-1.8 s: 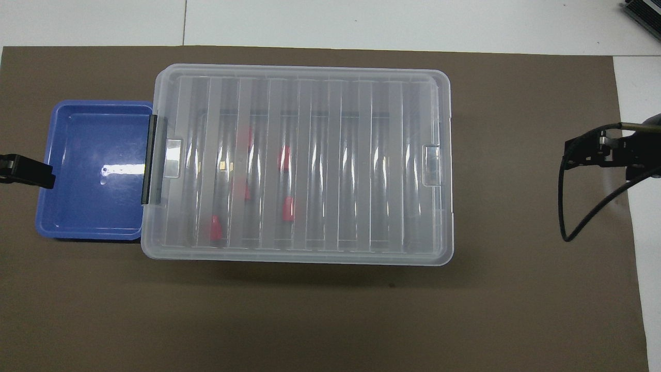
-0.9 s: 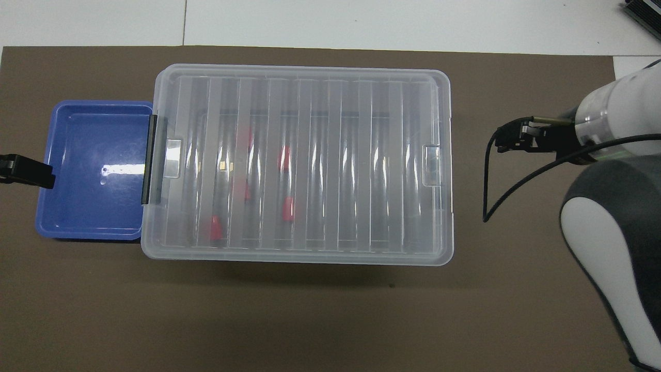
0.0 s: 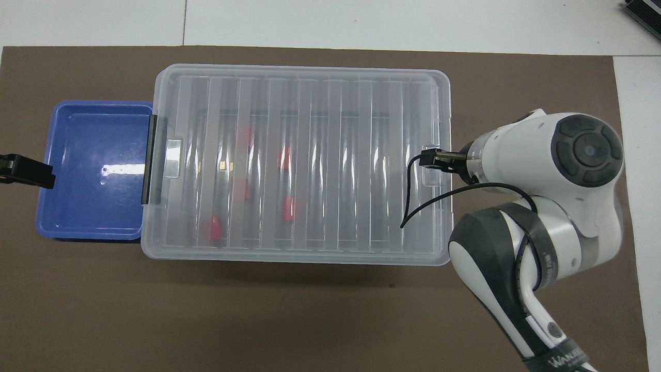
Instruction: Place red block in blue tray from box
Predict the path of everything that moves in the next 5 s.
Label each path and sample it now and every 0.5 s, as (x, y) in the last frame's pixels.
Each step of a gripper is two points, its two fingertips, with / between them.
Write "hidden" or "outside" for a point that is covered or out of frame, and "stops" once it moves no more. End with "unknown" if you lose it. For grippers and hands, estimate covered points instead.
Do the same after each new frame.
clear plastic box lid: (299, 163) (299, 163) (325, 163) (379, 165) (411, 166) stops
robot's right gripper: (474, 177)/(431, 169) (480, 193)/(438, 184) (524, 187)/(482, 185) (567, 189)/(524, 191) (592, 189)/(549, 192) (598, 184)/(555, 189) (619, 173)/(570, 172) (600, 180)/(546, 172) (628, 180)/(568, 170) stops

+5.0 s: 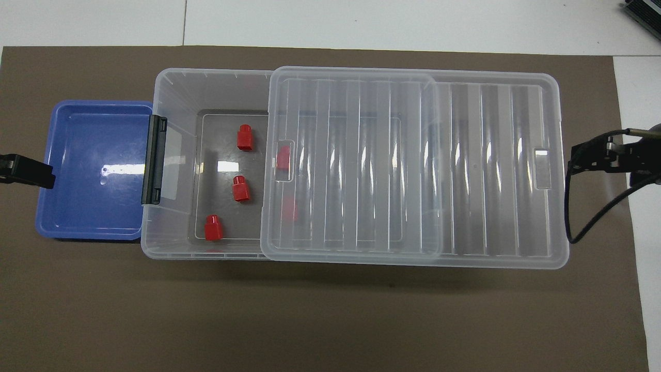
robot's left gripper: (50, 182)/outside (50, 182)/outside (50, 182)/outside (50, 182)/outside (50, 182)/outside (50, 182)/outside (50, 183)/outside (66, 173)/(4, 178) (156, 153)/(104, 171) (228, 178)/(186, 189) (249, 197)/(212, 206)

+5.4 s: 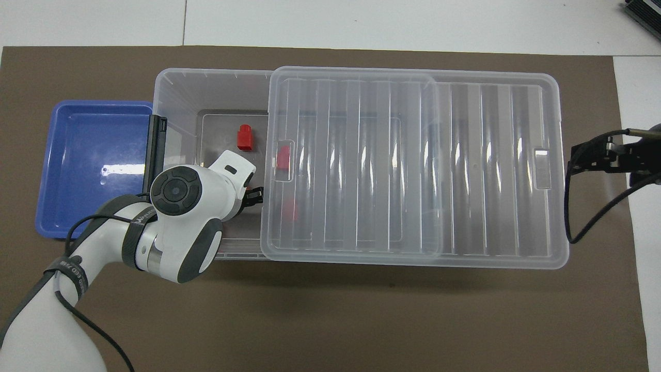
clear plastic box lid: (414, 166) (414, 166) (414, 166) (414, 166) (414, 166) (414, 166) (414, 166) (414, 166) (393, 165) (369, 164) (335, 164)
red block: hidden hidden hidden (124, 162) (79, 150) (66, 146) (85, 153) (97, 161) stops
robot's left gripper: (260, 199)/(225, 207) (261, 196)/(231, 203) (250, 196)/(237, 199) (188, 166)/(172, 173) (59, 167)/(41, 167) (89, 166)/(73, 166) (86, 176)/(72, 176) (107, 174)/(93, 174) (109, 177)/(96, 177) (117, 179)/(81, 178) (62, 177)/(16, 176)
robot's right gripper: (630, 180)/(572, 169) (630, 180)/(572, 169) (630, 180)/(572, 169) (630, 180)/(572, 169) (617, 168)/(593, 163) (615, 164)/(615, 164) (593, 179)/(592, 179) (580, 179)/(580, 179) (556, 172)/(556, 172) (521, 173)/(520, 173) (475, 179)/(474, 179)

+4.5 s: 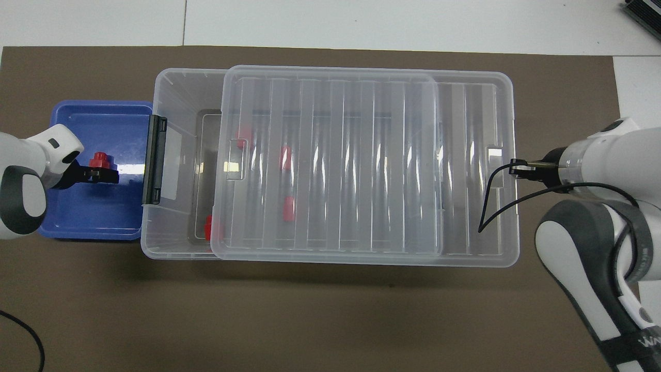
clear plastic box lid: (367, 164) (332, 164) (308, 163) (302, 163) stops
robot's left gripper: (115, 178)/(79, 178) (56, 178)/(9, 177) (19, 196)/outside (44, 185)/outside (80, 172)/(26, 167) (82, 168)/(26, 168) (74, 167)/(17, 169) stops
robot's right gripper: (518, 173)/(518, 173) (472, 180)/(471, 180) (462, 181)/(462, 181) (458, 180)/(457, 180) (458, 180)/(457, 180) (492, 175)/(484, 174) (588, 173)/(542, 160) (636, 161)/(579, 146) (629, 168)/(573, 154) (628, 171)/(572, 157) (628, 173)/(571, 159)

